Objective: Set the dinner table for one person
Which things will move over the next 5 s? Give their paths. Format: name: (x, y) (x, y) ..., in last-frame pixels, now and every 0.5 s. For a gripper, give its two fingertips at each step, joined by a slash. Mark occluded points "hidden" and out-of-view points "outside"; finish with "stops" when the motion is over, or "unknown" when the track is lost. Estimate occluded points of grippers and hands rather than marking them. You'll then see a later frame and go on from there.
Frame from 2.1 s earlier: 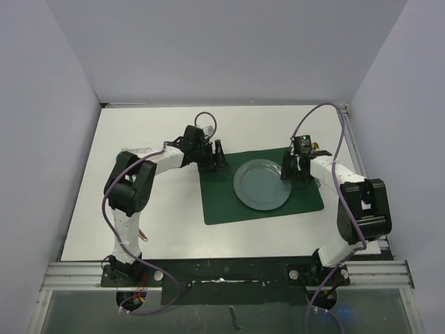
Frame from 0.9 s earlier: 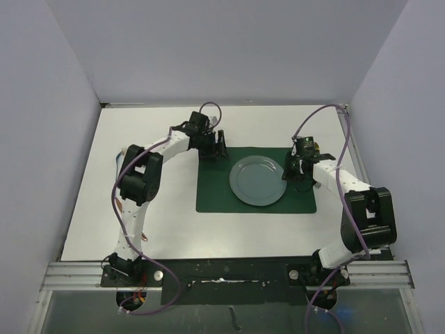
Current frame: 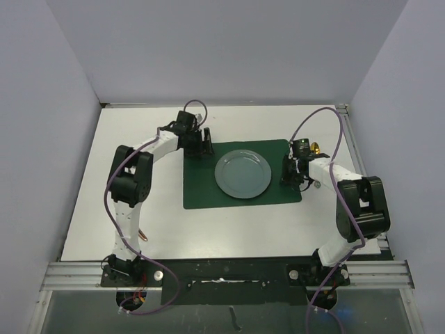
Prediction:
robot's left gripper: (198, 158)/(213, 155) (194, 158)/(208, 156) (198, 153)/(213, 152) (200, 152)/(214, 152) (199, 152)/(214, 153) (197, 158)/(212, 158) (197, 159)/(212, 159) (199, 156)/(214, 157) (198, 157)/(213, 156) (187, 158)/(204, 156) (180, 167)/(197, 164)
robot's right gripper: (281, 183)/(286, 184) (280, 180)/(285, 181) (280, 178)/(285, 179) (280, 180)/(285, 181) (279, 178)/(284, 179) (279, 176)/(284, 177) (279, 176)/(283, 177) (279, 177)/(284, 177) (278, 177)/(285, 177) (282, 175)/(289, 176) (296, 173)/(302, 175)

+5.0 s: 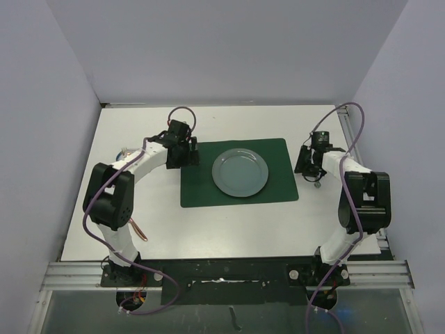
robot's left gripper: (180, 167)/(197, 164) (180, 167)/(197, 164) (180, 169)/(197, 166) (180, 172)/(198, 169) (182, 169)/(199, 166) (182, 169)/(199, 166) (182, 169)/(199, 166) (182, 169)/(199, 166) (201, 168)/(216, 164) (205, 174)/(213, 166) (205, 173)/(213, 165)
robot's right gripper: (295, 172)/(302, 174) (292, 173)/(298, 174) (289, 171)/(293, 173) (291, 172)/(292, 172) (291, 178)/(292, 178) (291, 180)/(292, 180) (290, 176)/(291, 176) (287, 174)/(296, 178) (284, 163)/(293, 166) (273, 175)/(280, 177) (271, 171)/(276, 174)

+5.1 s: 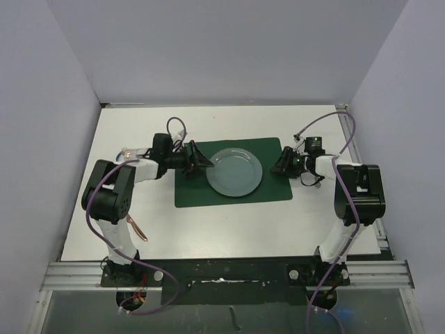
robot's left gripper: (204, 173)/(213, 165) (204, 173)/(213, 165) (204, 171)/(213, 163) (204, 169)/(213, 161) (205, 167)/(214, 159) (205, 166)/(213, 158) stops
robot's right gripper: (271, 172)/(276, 174) (272, 169)/(279, 172) (273, 182)/(276, 184) (272, 184)/(275, 185) (274, 188)/(277, 189) (275, 186)/(284, 189) (287, 176)/(297, 179) (284, 178)/(293, 181) (287, 180)/(289, 181) (288, 184)/(289, 185) (287, 182)/(293, 184)

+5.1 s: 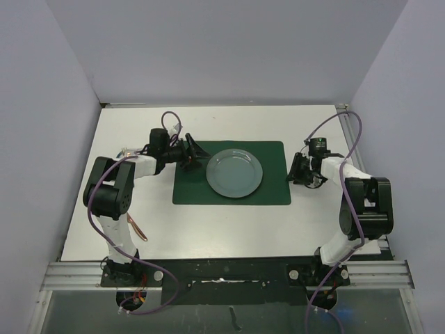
robot's left gripper: (202, 164)/(210, 156) (197, 167)/(207, 160) (203, 167)/(206, 159) (200, 168)/(205, 160) (197, 171)/(204, 164) (199, 176)/(205, 168) (201, 173)/(207, 166) (202, 173)/(207, 166) (203, 173)/(207, 167) (204, 173)/(207, 170) (207, 173)/(207, 172)
robot's right gripper: (288, 180)/(294, 182) (277, 165)/(282, 167) (265, 171)/(268, 174) (266, 162)/(269, 164) (261, 165)/(264, 168) (259, 167)/(262, 169) (258, 167)/(261, 169) (258, 171)/(261, 173) (255, 170)/(258, 172) stops

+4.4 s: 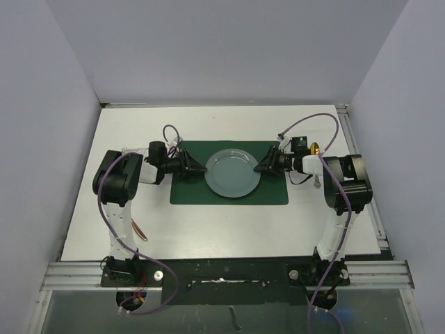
robot's right gripper: (254, 170)/(257, 172) (254, 170)/(256, 171) (254, 170)/(256, 171) (253, 169)/(255, 170) (252, 168)/(254, 169) (251, 168)/(253, 169) (250, 169)/(252, 169) (250, 169)/(252, 170) (246, 168)/(252, 171) stops

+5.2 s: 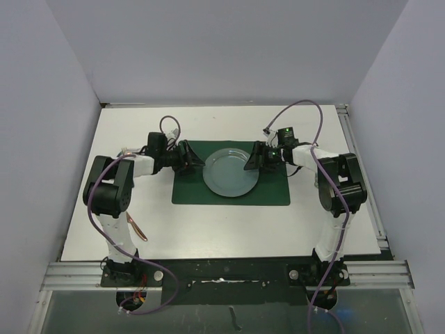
robot's left gripper: (195, 170)/(204, 164) (192, 169)/(202, 163) (195, 170)/(204, 164) (196, 170)/(207, 164) (194, 170)/(207, 165) (186, 164)/(200, 159) (172, 159)/(188, 154) (157, 152)/(174, 150) (141, 160)/(153, 164) (134, 151)/(145, 154) (137, 161)/(147, 165)
robot's right gripper: (246, 169)/(256, 171) (249, 169)/(260, 171) (249, 168)/(263, 170) (256, 165)/(270, 168) (262, 164)/(277, 167) (267, 150)/(282, 152) (263, 160)/(270, 161) (250, 164)/(258, 165) (250, 174)/(257, 175) (253, 169)/(261, 168) (255, 171)/(263, 171)

